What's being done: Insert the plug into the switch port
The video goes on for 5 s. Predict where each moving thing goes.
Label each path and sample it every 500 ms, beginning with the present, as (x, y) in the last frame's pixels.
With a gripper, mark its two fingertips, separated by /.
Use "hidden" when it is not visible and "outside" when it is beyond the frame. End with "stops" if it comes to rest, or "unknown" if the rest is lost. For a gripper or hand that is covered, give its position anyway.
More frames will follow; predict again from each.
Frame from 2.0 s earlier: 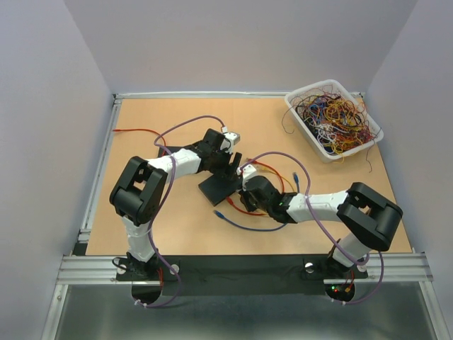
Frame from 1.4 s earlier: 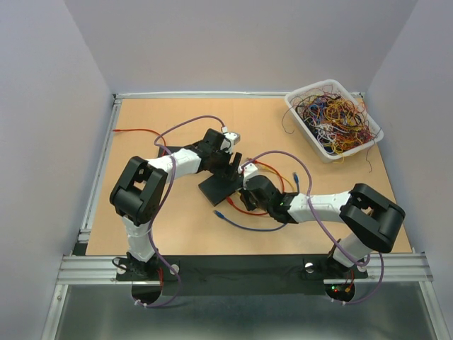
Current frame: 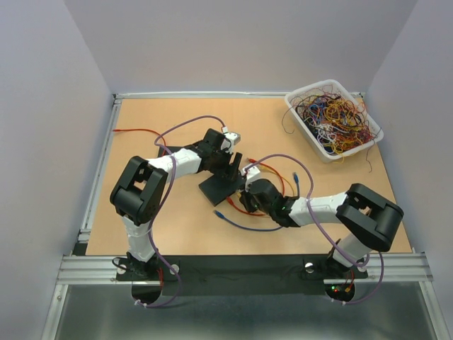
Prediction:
left gripper: (234, 172)/(224, 178) (234, 172)/(224, 178) (234, 173)/(224, 178) (234, 173)/(224, 178) (232, 170)/(222, 176) (233, 173)/(223, 178) (228, 177)/(217, 179) (217, 175)/(205, 175) (210, 177)/(207, 189) (206, 181)/(214, 207) (214, 169)/(222, 195)
right gripper: (239, 195)/(242, 193) (238, 194)/(241, 192) (237, 193)/(240, 191) (236, 192)/(239, 190) (232, 190)/(236, 185) (234, 195)/(238, 182) (267, 127)/(299, 118) (291, 65)/(343, 65) (318, 62)/(373, 66) (350, 62)/(412, 73) (364, 66)/(426, 80)

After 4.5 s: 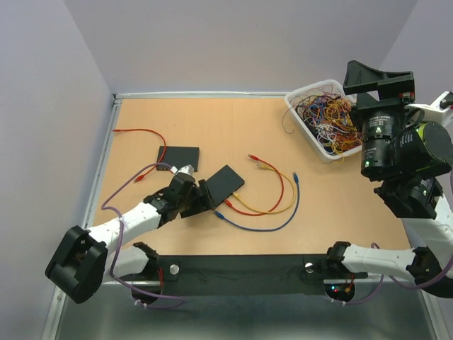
black network switch: (220, 187) (225, 182) (236, 170) (244, 158) (244, 158) (244, 158) (244, 158) (242, 155) (239, 147) (240, 131) (240, 120)
red ethernet cable: (280, 199) (282, 199) (285, 198) (278, 201) (278, 201) (278, 201) (278, 201) (277, 199) (275, 191) (273, 173) (272, 161)
yellow ethernet cable: (287, 208) (289, 207) (292, 205) (289, 208) (289, 208) (289, 208) (289, 208) (287, 206) (285, 198) (282, 179) (281, 166)
left gripper: (205, 181)/(214, 208) (214, 170)/(222, 197) (222, 149)/(232, 175) (226, 121)/(238, 144) (214, 121)/(227, 145) (197, 135)/(208, 162) (176, 136)/(183, 167) (171, 143)/(180, 173) (174, 144)/(182, 174) (176, 144)/(183, 174) (171, 140)/(179, 169)
right gripper: (350, 62)/(412, 73) (363, 66)/(425, 79) (386, 69)/(449, 86) (380, 77)/(440, 93) (306, 126)/(338, 121) (247, 177)/(251, 149) (239, 182)/(241, 156) (238, 177)/(238, 151) (239, 169)/(237, 144) (241, 159)/(241, 134) (234, 153)/(238, 129)

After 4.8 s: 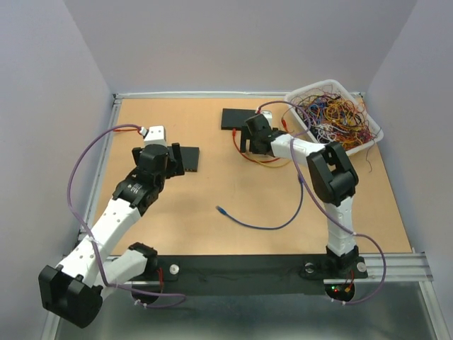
black network switch: (178, 159) (178, 159) (178, 159) (178, 159) (184, 161) (203, 171) (226, 180) (234, 184) (231, 181) (228, 183) (226, 183)
red ethernet cable: (162, 138) (162, 138) (162, 138) (162, 138) (166, 141) (182, 150) (203, 168) (209, 173) (211, 172) stops
left gripper: (177, 144)/(183, 174) (159, 134)/(169, 161) (156, 129)/(166, 153) (158, 128)/(169, 153) (168, 133)/(176, 157) (189, 146)/(197, 170) (217, 166)/(224, 193) (224, 171)/(233, 198) (219, 161)/(227, 189) (214, 161)/(223, 188) (198, 149)/(208, 174)
right gripper: (242, 152)/(243, 128) (219, 157)/(227, 132) (207, 159)/(216, 134) (199, 157)/(210, 132) (201, 158)/(213, 134) (218, 169)/(229, 145) (236, 168)/(243, 145) (242, 173)/(250, 149) (242, 175)/(250, 151) (233, 181)/(240, 155) (240, 188)/(243, 160)

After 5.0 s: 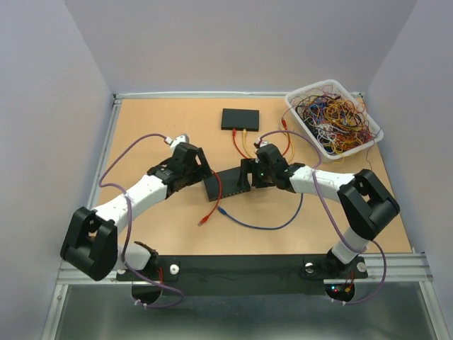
red ethernet cable: (210, 170) (210, 170) (210, 170) (210, 170) (210, 170) (211, 171) (212, 174) (213, 178) (216, 183) (218, 186) (219, 185)
left gripper: (202, 149)/(212, 175) (142, 147)/(156, 163) (133, 152)/(155, 169) (146, 162)/(157, 170) (157, 170)/(155, 176) (158, 171)/(156, 174) (159, 167)/(157, 170) (160, 163)/(158, 165) (164, 164)/(162, 166) (168, 165)/(166, 168) (168, 164)/(167, 168)
right gripper: (240, 188)/(243, 160) (244, 191)/(245, 163) (246, 195)/(246, 167) (246, 195)/(246, 167) (246, 195)/(246, 167) (244, 194)/(242, 167) (236, 192)/(229, 168) (228, 191)/(216, 168) (209, 181)/(193, 165) (192, 184)/(172, 170) (179, 181)/(167, 173)

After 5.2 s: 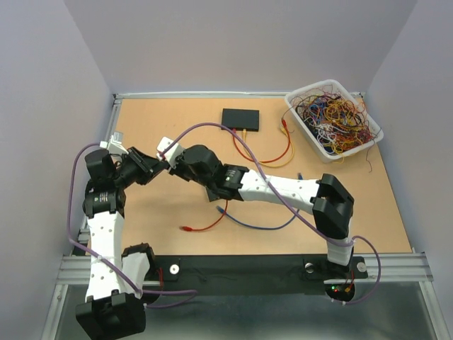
red ethernet cable: (219, 184) (220, 216) (245, 229) (261, 233) (266, 229) (261, 227) (258, 225) (248, 219) (236, 216) (234, 213) (232, 211)
left gripper: (167, 163)/(166, 167) (139, 144)/(174, 161) (156, 151)/(175, 159) (166, 151)/(183, 159) (169, 145)/(198, 163) (174, 147)/(201, 166) (190, 158)/(199, 170) (191, 168)/(189, 174) (183, 175)/(181, 181) stops
right gripper: (173, 173)/(170, 169) (191, 176)/(189, 172) (204, 181)/(204, 176) (207, 184)/(209, 180) (200, 185)/(202, 181) (197, 184)/(198, 180) (193, 181)/(195, 177) (192, 181)/(194, 175) (196, 179)/(199, 174) (191, 183)/(193, 176) (186, 188)/(187, 177)

